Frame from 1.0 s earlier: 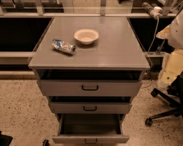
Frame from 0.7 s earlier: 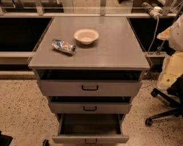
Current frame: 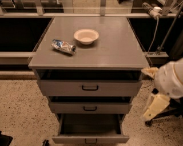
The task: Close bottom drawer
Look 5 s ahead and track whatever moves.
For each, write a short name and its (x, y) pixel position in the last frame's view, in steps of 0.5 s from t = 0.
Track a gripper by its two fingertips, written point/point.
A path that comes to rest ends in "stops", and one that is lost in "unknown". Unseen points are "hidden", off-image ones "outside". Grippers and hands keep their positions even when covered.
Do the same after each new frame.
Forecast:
white robot gripper with yellow fingers: (142, 71)/(144, 119) (136, 97)/(132, 136) (133, 112)/(125, 139) (131, 116)/(125, 135) (128, 120)/(125, 130) (126, 125)/(125, 129) (125, 131)/(124, 134) (123, 136)/(123, 138) (122, 137)/(122, 139) outside outside

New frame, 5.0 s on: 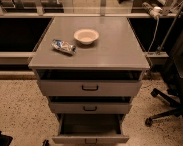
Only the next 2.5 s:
gray drawer with black handle: (90, 129) (91, 128) (90, 119) stops
white robot gripper with yellow fingers: outside (121, 140)/(121, 141) (120, 135)/(120, 137) (123, 135)/(123, 136) (131, 133)/(131, 135) (133, 132)/(129, 136)

